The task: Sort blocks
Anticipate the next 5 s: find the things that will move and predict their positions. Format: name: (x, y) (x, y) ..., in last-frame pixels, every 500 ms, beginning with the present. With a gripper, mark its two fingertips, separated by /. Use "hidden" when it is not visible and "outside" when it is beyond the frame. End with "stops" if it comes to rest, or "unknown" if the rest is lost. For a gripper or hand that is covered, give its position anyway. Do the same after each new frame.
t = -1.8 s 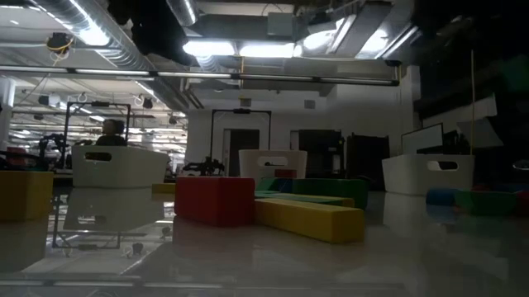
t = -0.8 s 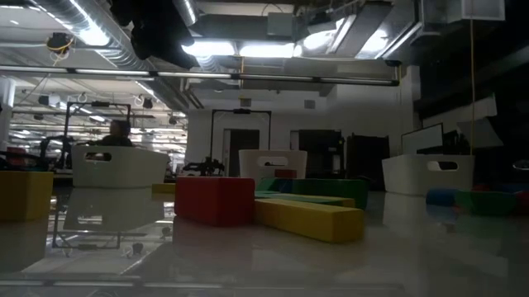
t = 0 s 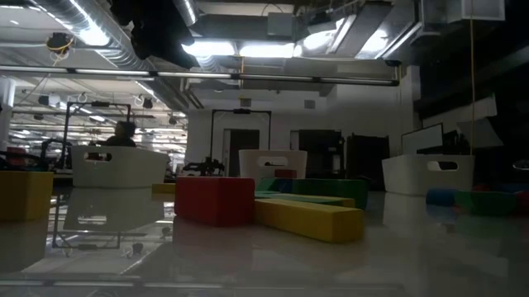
blue block: (503, 193) (503, 193) (503, 193) (503, 193) hidden hidden (413, 123) (355, 128) (298, 133) (275, 137) hidden
red triangular block: (473, 197) (473, 197) (473, 197) (473, 197) (473, 197) (470, 197) (460, 196) stops
robot's left gripper: (192, 66)/(192, 46) (192, 66)/(192, 46) (192, 66)/(192, 46) (192, 66)/(192, 46) (192, 66)/(192, 46) (190, 66)/(191, 44) (147, 61)/(140, 28) (114, 42)/outside (113, 31)/outside (107, 84)/(79, 49) (54, 149)/(2, 129)
robot's right gripper: outside outside outside/(527, 143) outside/(522, 180) outside/(516, 204) outside/(511, 195) (409, 116)/(397, 117) (292, 84)/(293, 85) (270, 131)/(274, 131) (272, 144)/(277, 143) (270, 144)/(278, 142)

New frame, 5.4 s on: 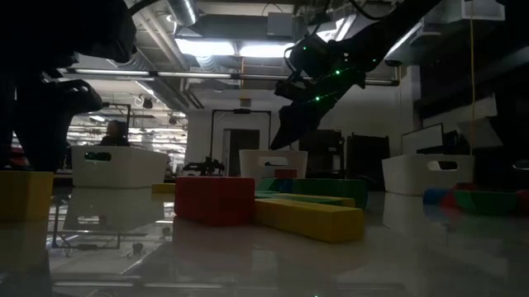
short yellow block: (23, 196) (23, 196) (24, 195) (26, 195) (47, 184) (145, 129) (210, 78) (224, 39) (230, 32) (234, 29) (235, 26)
robot's left gripper: (47, 172)/outside (51, 167)/(2, 147) (49, 169)/(0, 151) (42, 196)/outside (42, 194)/(16, 192) (163, 146)/(156, 145) (209, 73)/(210, 67) (227, 39)/(229, 29) (233, 30)/(235, 20) stops
robot's right gripper: (270, 145)/(278, 143) (271, 145)/(278, 143) (271, 145)/(278, 143) (271, 145)/(278, 143) (280, 133)/(287, 132) (303, 100)/(305, 114) (262, 52)/(257, 69) (237, 20)/(234, 41) (239, 6)/(234, 34) (237, 9)/(233, 30) (238, 11)/(234, 31)

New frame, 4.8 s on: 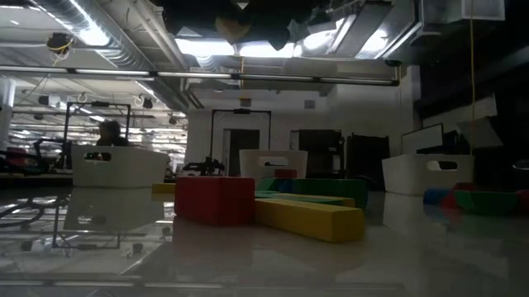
short yellow block: (233, 28) (237, 22) (236, 22) (236, 26) (283, 94) (374, 124) (400, 138) hidden hidden hidden hidden
robot's left gripper: (234, 29)/(236, 18) (240, 21)/(242, 9) (239, 21)/(242, 9) (239, 25)/(241, 11) (228, 59)/(231, 51) (210, 90)/(214, 89) (208, 96)/(214, 96) (205, 106)/(208, 106) (172, 152)/(171, 155) (168, 171)/(166, 174) (170, 184)/(168, 186)
robot's right gripper: (238, 15)/(235, 29) (238, 10)/(234, 32) (238, 15)/(235, 29) (238, 26)/(236, 39) (284, 100)/(285, 104) (378, 128)/(378, 124) (405, 140)/(408, 138) (415, 153)/(419, 150) (413, 154)/(419, 149) (412, 155)/(420, 148) (409, 156)/(417, 149)

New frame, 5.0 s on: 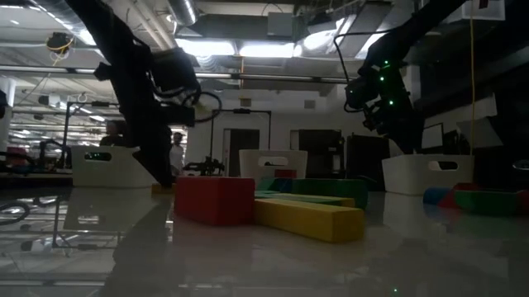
long yellow block: (175, 189) (176, 188) (182, 181) (191, 165) (191, 165) (191, 164) (191, 164) (191, 164) (191, 164) (198, 155) (230, 107)
white plastic bin: (428, 175) (426, 175) (405, 174) (384, 173) (385, 174) (387, 174) (393, 174) (405, 174) (425, 175) (430, 175) (430, 175)
robot's left gripper: (170, 184)/(168, 186) (168, 197)/(166, 199) (177, 182)/(177, 181) (186, 170)/(186, 168) (186, 170)/(185, 167) (186, 170)/(185, 167) (186, 170)/(185, 167) (186, 170)/(185, 167) (186, 170)/(185, 167) (189, 168)/(189, 165) (226, 115)/(224, 104)
robot's right gripper: (409, 156)/(417, 149) (406, 156)/(415, 151) (369, 155)/(375, 152) (353, 149)/(354, 141) (346, 127)/(351, 119) (335, 148)/(341, 146) (371, 172)/(379, 164) (359, 170)/(369, 164) (393, 170)/(403, 160) (364, 147)/(374, 140) (309, 102)/(301, 104)

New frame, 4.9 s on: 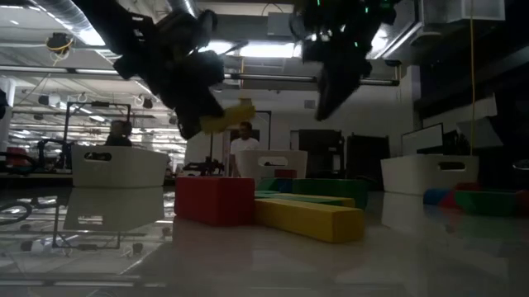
long yellow block: (227, 118) (243, 65) (246, 31) (251, 33) (256, 36) (273, 50) (340, 105) (396, 92) (414, 99) (425, 132) hidden
robot's left gripper: (222, 127)/(221, 118) (240, 77)/(235, 63) (245, 46)/(238, 30) (248, 38)/(241, 22) (248, 38)/(240, 19) (249, 68)/(240, 35) (233, 110)/(230, 83) (233, 111)/(229, 85) (231, 107)/(224, 79) (226, 109)/(218, 82) (214, 133)/(209, 119)
robot's right gripper: (321, 114)/(316, 116) (273, 51)/(264, 56) (270, 3)/(253, 19) (259, 0)/(252, 8) (258, 4)/(254, 8) (274, 37)/(271, 39) (336, 101)/(333, 98) (397, 83)/(396, 82) (409, 94)/(412, 92) (420, 123)/(423, 121) (411, 127)/(417, 123)

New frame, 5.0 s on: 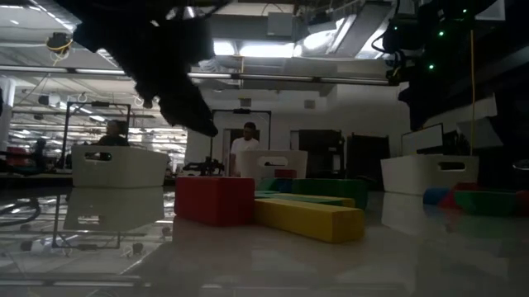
small blue block: hidden hidden hidden hidden (230, 125) (257, 100) (262, 110) hidden hidden hidden hidden
robot's left gripper: (214, 133)/(209, 119) (207, 168)/(193, 170) (206, 194)/(192, 200) (206, 190)/(198, 193) (245, 119)/(242, 116) (260, 100)/(265, 97) (259, 111)/(264, 109) (276, 135)/(283, 134) (274, 137)/(286, 135) (282, 134)/(293, 132) (285, 132)/(297, 130)
robot's right gripper: (411, 127)/(417, 123) (411, 128)/(418, 123) (411, 128)/(418, 123) (400, 125)/(405, 129) (398, 112)/(399, 122) (412, 103)/(404, 113) (430, 138)/(416, 140) (444, 163)/(426, 160) (446, 164)/(426, 162) (456, 179)/(434, 175) (449, 193)/(428, 185)

